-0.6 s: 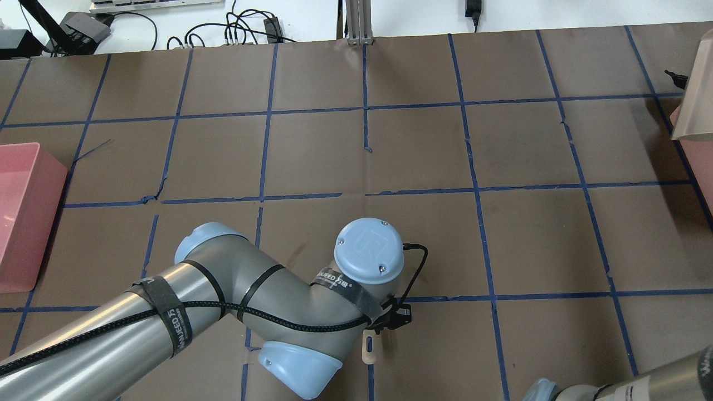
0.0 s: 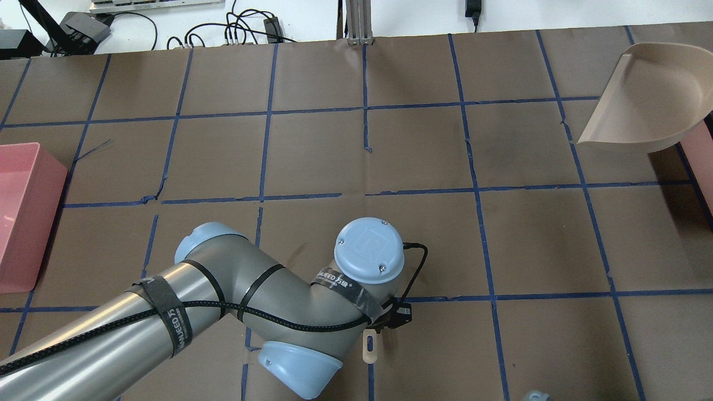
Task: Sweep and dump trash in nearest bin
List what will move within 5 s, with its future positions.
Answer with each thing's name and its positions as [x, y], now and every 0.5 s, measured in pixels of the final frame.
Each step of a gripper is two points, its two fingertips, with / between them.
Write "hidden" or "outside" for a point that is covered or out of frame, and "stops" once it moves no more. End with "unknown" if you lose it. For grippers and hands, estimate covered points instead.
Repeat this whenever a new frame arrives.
white dustpan: [657, 98] [591, 94] [525, 90] [474, 90] [423, 90] [385, 103] [362, 123] [361, 130] [360, 133] stops
robot's left gripper: [365, 328]/[375, 328] [364, 327]/[376, 328] [349, 318]/[396, 319] [354, 294]/[404, 295] [329, 255]/[378, 260] [281, 217]/[327, 223] [235, 192]/[283, 198] [210, 177]/[262, 186] [203, 180]/[256, 192] [190, 195]/[244, 209] [177, 196]/[230, 204]
robot's right gripper: outside [669, 124]/[679, 113] [576, 119]/[588, 112] [496, 115]/[510, 110] [438, 124]/[453, 121] [398, 138]/[412, 136] [365, 160]/[379, 158] [361, 167]/[375, 166] [362, 170]/[376, 169] [361, 173]/[374, 172] [362, 178]/[377, 176]

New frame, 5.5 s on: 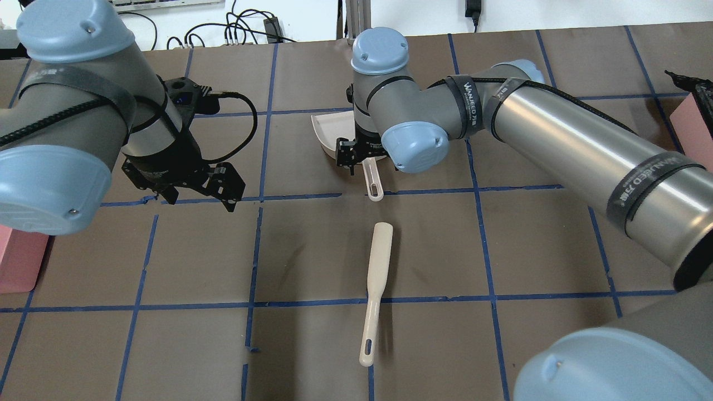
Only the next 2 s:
robot's right gripper: [353, 173]/[393, 169] [386, 154]/[432, 150] [463, 141]/[520, 132] [482, 140]/[542, 134] [484, 140]/[548, 134]

